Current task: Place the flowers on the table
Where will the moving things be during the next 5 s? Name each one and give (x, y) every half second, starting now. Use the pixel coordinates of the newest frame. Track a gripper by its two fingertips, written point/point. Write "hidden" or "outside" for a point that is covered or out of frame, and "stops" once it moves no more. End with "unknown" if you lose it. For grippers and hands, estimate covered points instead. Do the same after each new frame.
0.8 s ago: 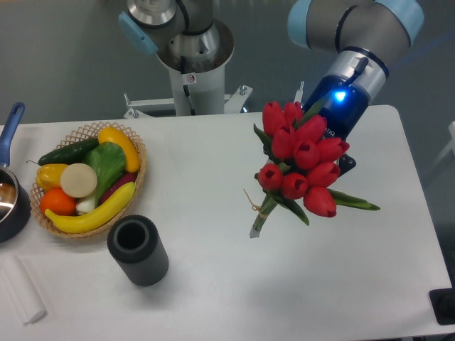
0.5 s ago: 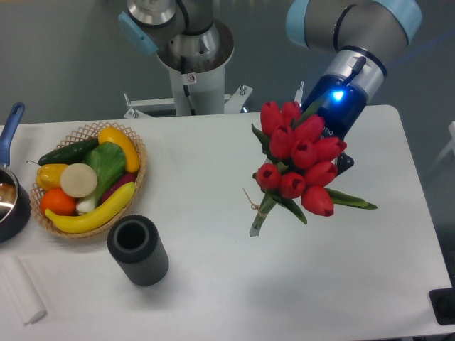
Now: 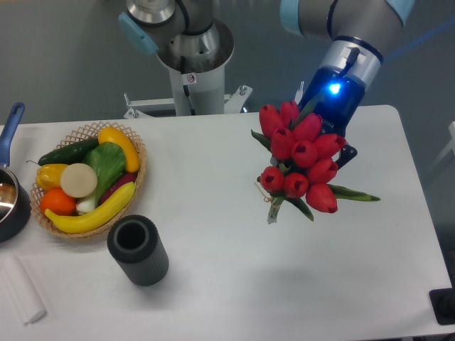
red tulip bouquet: (301, 161) (307, 158) (283, 180) (259, 203) (246, 222) (241, 240) (240, 248) (239, 249) stops
gripper: (293, 197)/(271, 185) (306, 185)/(283, 176) (298, 194)/(277, 188) (278, 205)/(262, 198) (260, 224)/(246, 216) (256, 242)/(244, 232) (256, 249)/(244, 239) (250, 249)/(238, 239) (251, 254)/(231, 236) (266, 252)/(235, 228) (285, 223)/(249, 197)

